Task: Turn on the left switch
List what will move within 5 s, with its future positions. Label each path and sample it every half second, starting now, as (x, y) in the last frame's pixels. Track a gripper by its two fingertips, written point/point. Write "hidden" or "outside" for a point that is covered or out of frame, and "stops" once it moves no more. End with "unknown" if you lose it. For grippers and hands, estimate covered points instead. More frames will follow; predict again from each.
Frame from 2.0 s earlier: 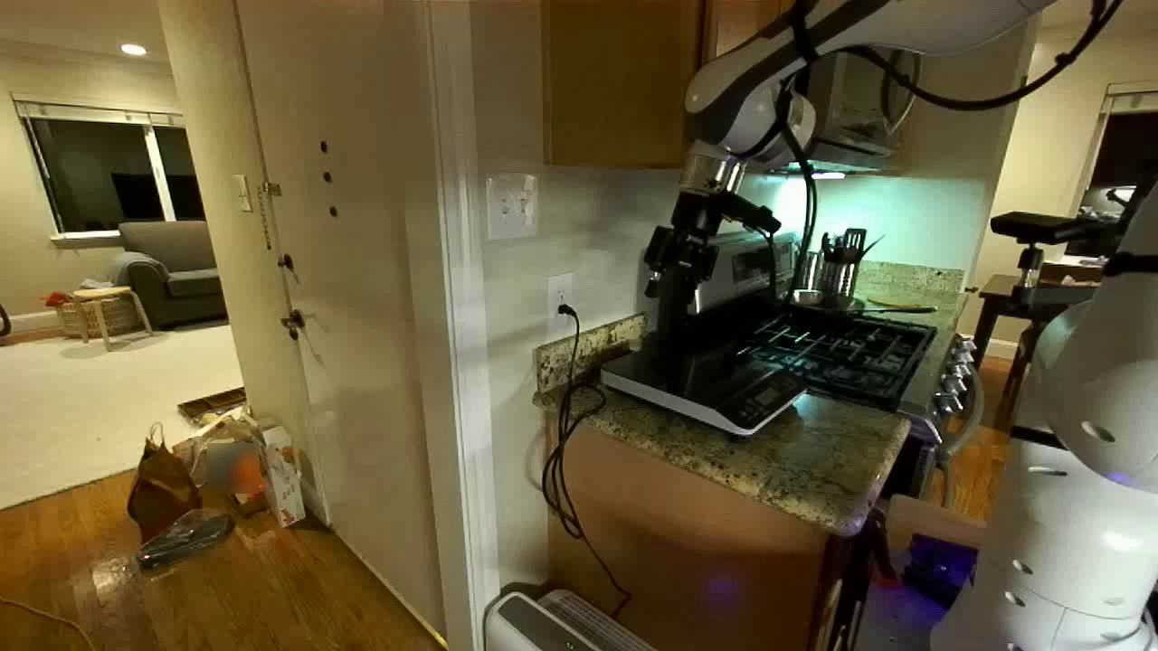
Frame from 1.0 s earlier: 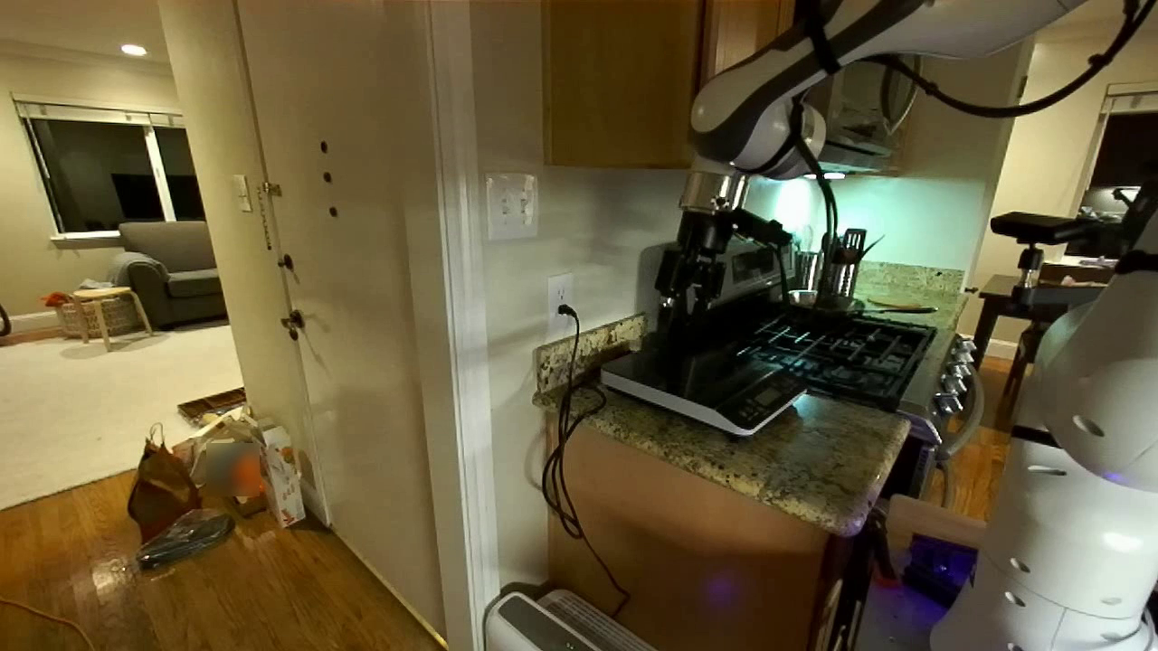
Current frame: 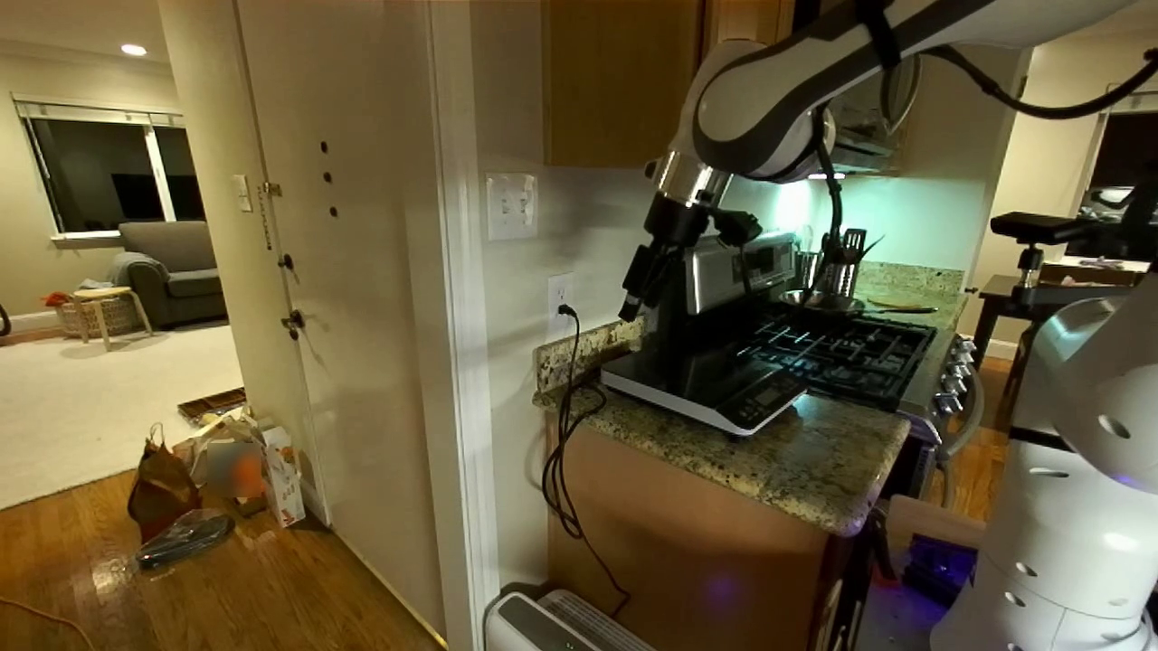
gripper: (649, 305)/(629, 317) (619, 277)/(596, 288) (616, 272)/(594, 283) (606, 271)/(575, 277) (592, 257)/(551, 252) (593, 256)/(549, 235) (585, 248)/(546, 214) (580, 242)/(541, 206) (580, 236)/(548, 193) (566, 211)/(540, 165) (555, 208)/(530, 162)

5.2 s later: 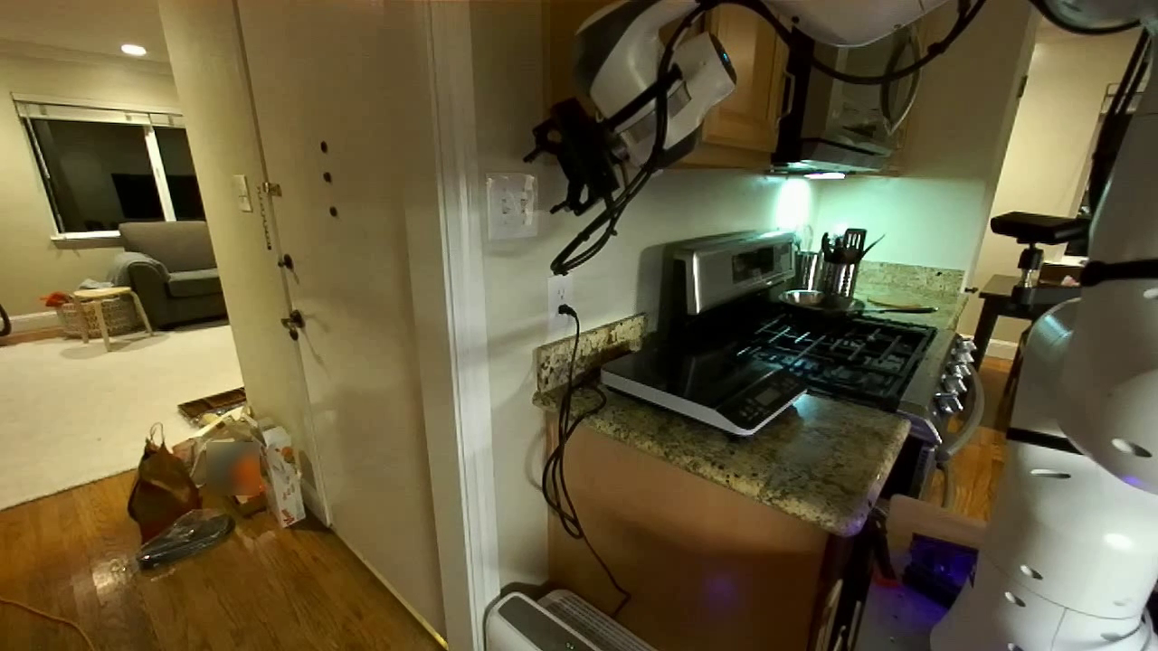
gripper: (554, 209)/(529, 163) (554, 209)/(528, 163) (547, 217)/(522, 172) (546, 221)/(521, 177) (536, 209)/(510, 165) (526, 234)/(499, 194) (519, 237)/(494, 196) (509, 233)/(486, 190) (505, 220)/(481, 177) (508, 222)/(484, 180) (518, 235)/(492, 194)

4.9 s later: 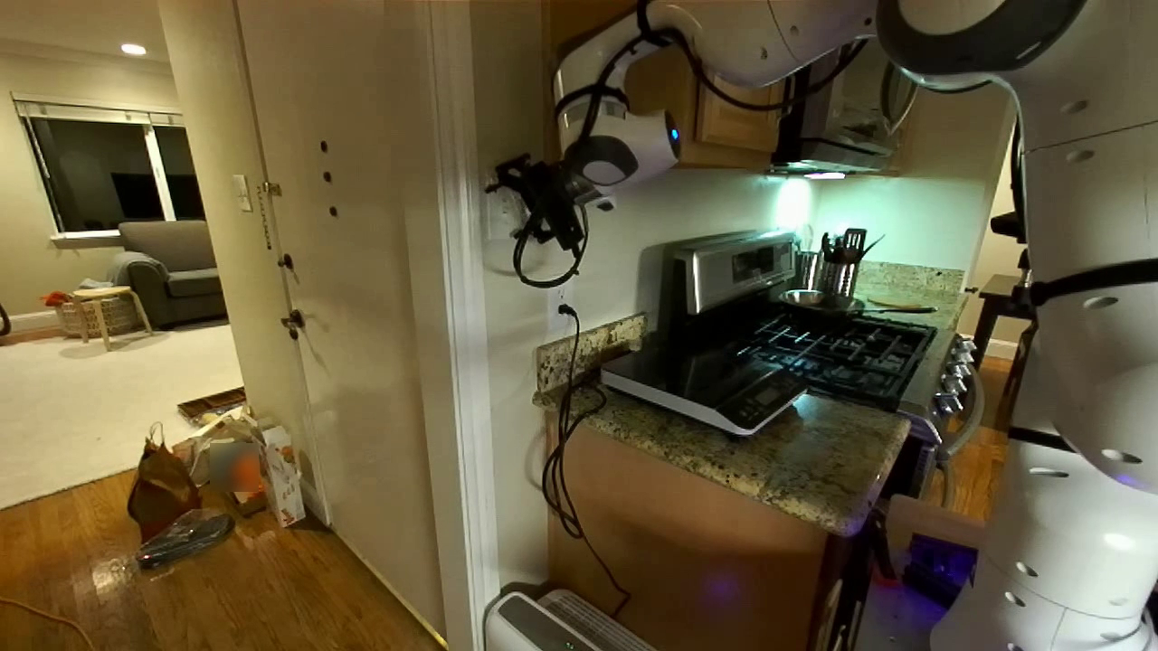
gripper: (518, 235)/(491, 195) (515, 224)/(489, 183) (511, 208)/(486, 166) (510, 206)/(485, 164) (516, 223)/(488, 183) (509, 212)/(482, 171) stops

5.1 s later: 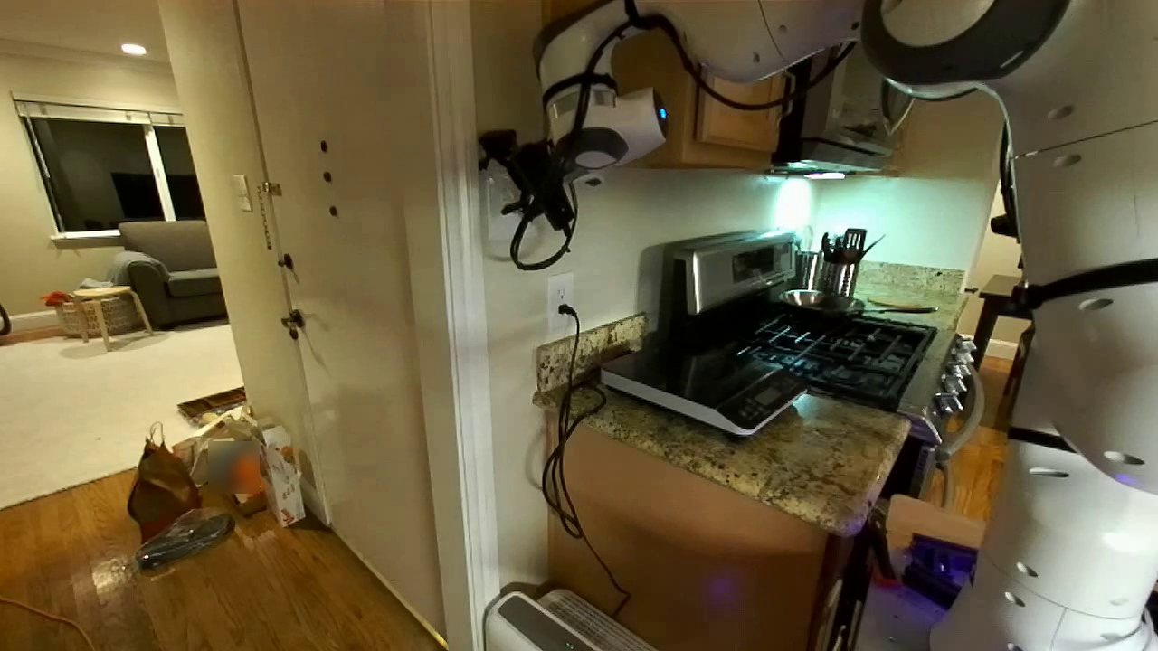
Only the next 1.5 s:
gripper: (505, 210)/(477, 171) (515, 204)/(484, 165) (542, 244)/(504, 216) (570, 258)/(522, 242)

